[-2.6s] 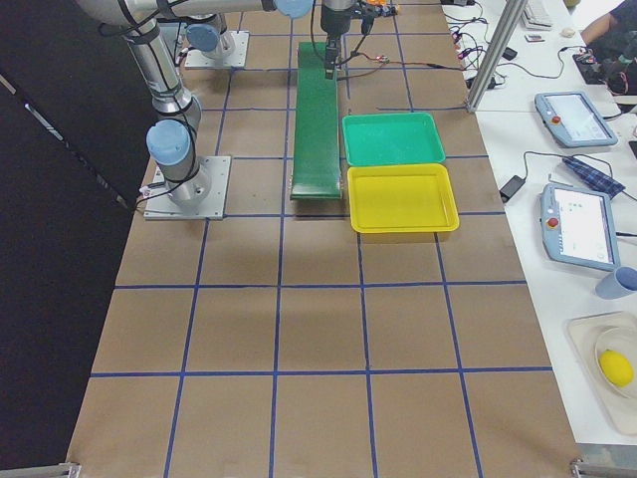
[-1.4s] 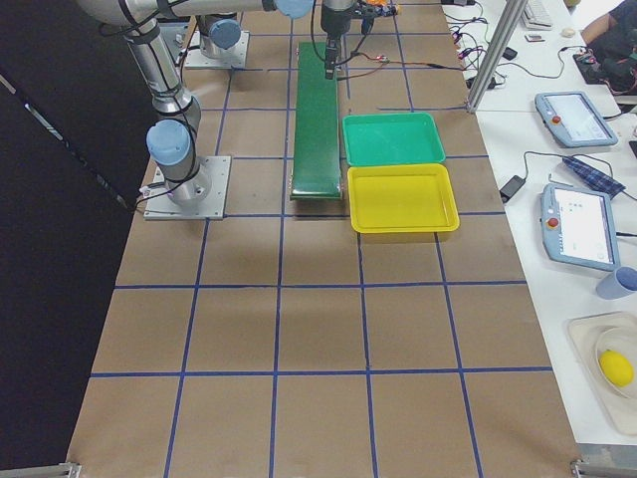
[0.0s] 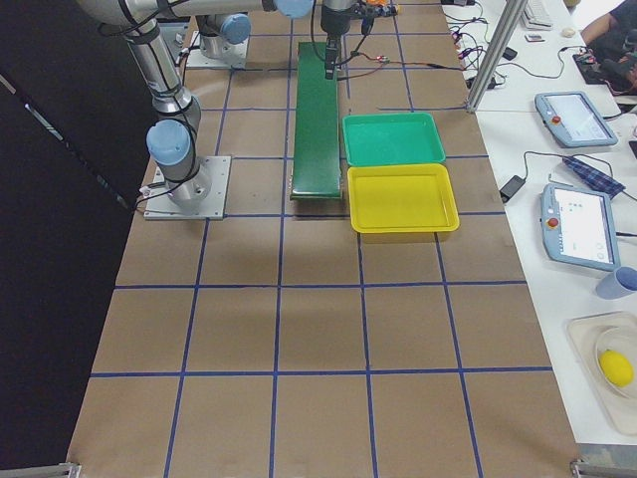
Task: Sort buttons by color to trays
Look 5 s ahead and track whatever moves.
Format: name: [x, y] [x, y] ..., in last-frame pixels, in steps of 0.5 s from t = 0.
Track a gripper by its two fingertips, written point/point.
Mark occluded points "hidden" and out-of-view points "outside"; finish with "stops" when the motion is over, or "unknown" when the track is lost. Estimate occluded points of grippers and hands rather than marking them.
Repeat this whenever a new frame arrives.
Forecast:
robot's left gripper: [336, 6]/[332, 14] [334, 12]/[332, 17] [336, 4]/[334, 8] [337, 3]/[332, 7] [320, 25]/[312, 28] [312, 37]/[303, 39] [314, 43]/[300, 47] [330, 19]/[316, 27] outside/[345, 10] [351, 5]/[351, 14] [349, 13]/[348, 22]

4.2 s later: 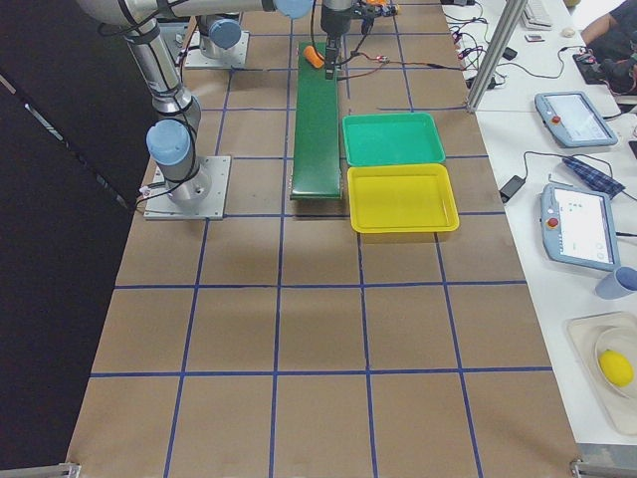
plain orange cylinder: [314, 57] [314, 59] [315, 62] [315, 64] [316, 66] [316, 69] [316, 71] [316, 74] [316, 77] [316, 80] [316, 83]
green push button: hidden hidden hidden hidden hidden hidden [321, 48] [321, 52] [321, 57] [320, 60] [320, 63]
robot's left gripper: [351, 0]/[351, 10] [350, 8]/[350, 17] [348, 15]/[347, 24] [344, 15]/[344, 19] [337, 15]/[339, 19] [323, 36]/[329, 41] [315, 50]/[323, 54] [323, 29]/[337, 38] outside/[343, 8] outside outside/[350, 4]

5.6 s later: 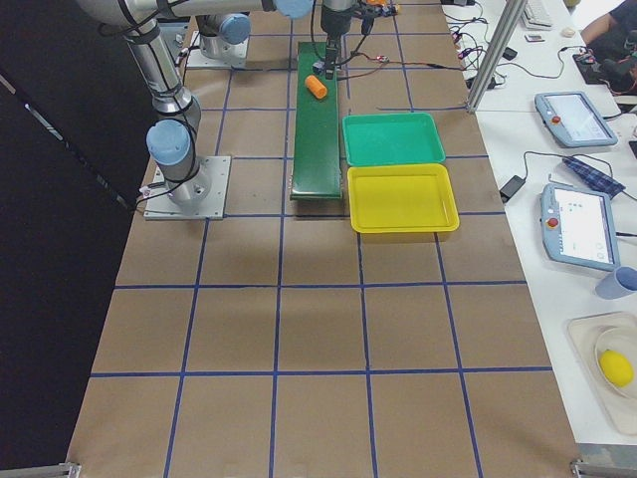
plain orange cylinder: [316, 87] [316, 89] [316, 92] [316, 95] [316, 98] [317, 100] [318, 103] [318, 106] [318, 108] [318, 111] [318, 114]
green push button: [320, 66] [320, 68] [320, 71] [321, 74] [321, 76] [321, 78] [321, 81] [321, 84] [321, 87] [321, 89] [321, 92]
robot's left gripper: [344, 3]/[347, 11] [341, 4]/[343, 10] [338, 3]/[340, 8] [338, 6]/[343, 11] [330, 23]/[337, 29] [321, 44]/[328, 50] [324, 40]/[333, 49] [341, 3]/[347, 14] outside outside outside/[368, 8]
robot's right gripper: [333, 60]/[329, 79] [333, 60]/[329, 79] [333, 60]/[329, 79] [333, 60]/[329, 79] [333, 60]/[329, 79] [333, 60]/[329, 78] [333, 60]/[329, 79] [333, 60]/[329, 79] [333, 60]/[329, 79] [334, 65]/[330, 83] [328, 76]/[321, 93]

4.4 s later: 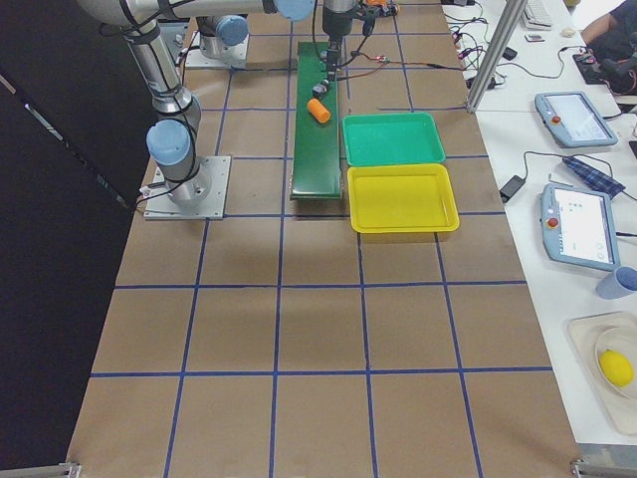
plain orange cylinder: [318, 111] [318, 114] [318, 117] [318, 120] [318, 124] [318, 128] [318, 131] [318, 135] [318, 138] [318, 141] [318, 144]
green push button: [321, 89] [321, 91] [321, 94] [321, 98] [321, 101] [321, 104] [321, 107] [320, 110] [320, 113] [320, 116] [320, 120]
green push button: [324, 58] [324, 61] [324, 65] [324, 70] [324, 74] hidden hidden hidden hidden hidden hidden
orange cylinder with white print: [376, 1] [376, 1] [376, 1] hidden [338, 6] [335, 15] [329, 31] [325, 42] [325, 47] [325, 52] hidden
robot's left gripper: outside outside/[367, 6] [365, 2]/[367, 10] [359, 1]/[361, 6] [342, 10]/[345, 16] [322, 36]/[327, 42] [314, 48]/[321, 54] [315, 43]/[326, 51] [330, 9]/[343, 19] outside/[363, 1] outside/[372, 9]
robot's right gripper: [335, 62]/[331, 80] [330, 77]/[323, 93] [325, 69]/[321, 85] [322, 57]/[324, 73] [312, 55]/[325, 70] [304, 70]/[325, 82] [304, 98]/[329, 105] [300, 114]/[326, 119] [306, 121]/[332, 124] [303, 126]/[328, 127] [301, 129]/[327, 131]

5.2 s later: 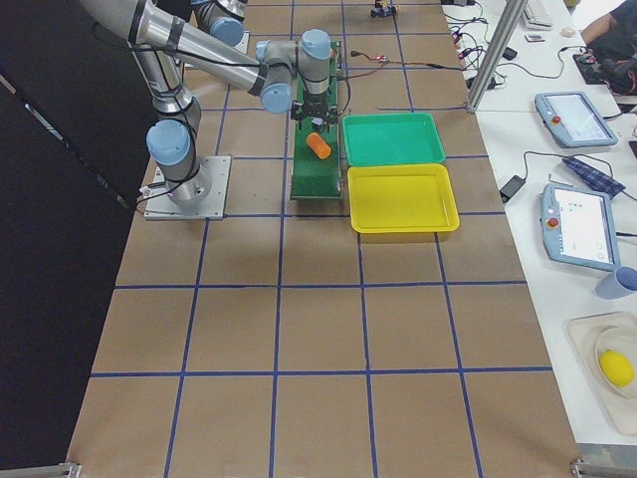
plain orange cylinder: [318, 145] [318, 149] [319, 153] [319, 156] [319, 159] [320, 163] [320, 167] [322, 171] [323, 174] [323, 178] [323, 183]
green push button: [320, 122] [320, 124] [320, 126] [320, 127] [320, 128] [338, 134] [358, 141] [364, 143] stops
green push button: hidden hidden hidden hidden hidden hidden [324, 110] [324, 113] [324, 117] [324, 122] [324, 126]
yellow push button: [378, 12] [378, 12] [371, 14] [353, 21] [334, 27] hidden hidden hidden hidden hidden hidden
robot's left gripper: [369, 2]/[373, 13] [371, 10]/[375, 19] [372, 12]/[374, 18] [358, 10]/[361, 15] [329, 27]/[336, 32] [315, 46]/[325, 50] [318, 33]/[333, 42] outside/[349, 8] outside [380, 1]/[383, 11] [382, 7]/[385, 18]
robot's right gripper: [301, 129]/[327, 132] [305, 130]/[330, 133] [306, 130]/[331, 135] [307, 133]/[328, 137] [314, 134]/[325, 136] [338, 129]/[349, 131] [356, 127]/[368, 130] [345, 126]/[368, 130] [323, 128]/[346, 131] [310, 135]/[335, 136] [309, 136]/[335, 137]

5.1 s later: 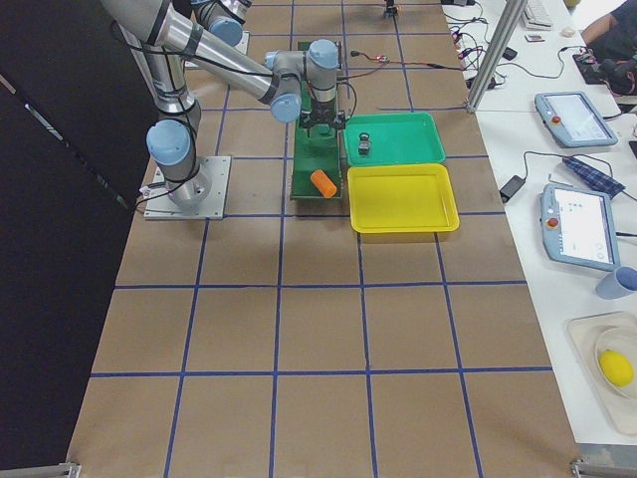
plain orange cylinder: [323, 183] [322, 202] [321, 222] [330, 244] [334, 245] stops
green push button: [324, 126] [324, 130] [324, 133] [323, 134] [342, 141] [361, 148] [381, 155] stops
orange cylinder with white print: hidden hidden [317, 90] [317, 93] [317, 96] [317, 99] [317, 101] [317, 104] [317, 108] hidden hidden
yellow push button: [391, 11] [391, 11] [391, 11] [391, 11] [375, 16] [358, 21] [341, 27] [326, 38] [324, 46] [324, 50] [324, 53]
robot's left gripper: [382, 8]/[385, 18] [383, 7]/[386, 17] [384, 8]/[387, 18] [384, 16]/[386, 24] [380, 13]/[382, 18] [360, 14]/[365, 19] [332, 37]/[339, 42] [318, 49]/[326, 54] [324, 33]/[338, 42] outside outside
robot's right gripper: [309, 136]/[335, 137] [309, 136]/[335, 137] [310, 136]/[334, 137] [318, 137]/[330, 138] [342, 132]/[351, 131] [377, 123]/[387, 122] [373, 122]/[394, 121] [356, 125]/[383, 126] [322, 140]/[348, 141] [303, 145]/[329, 148] [302, 146]/[327, 149]

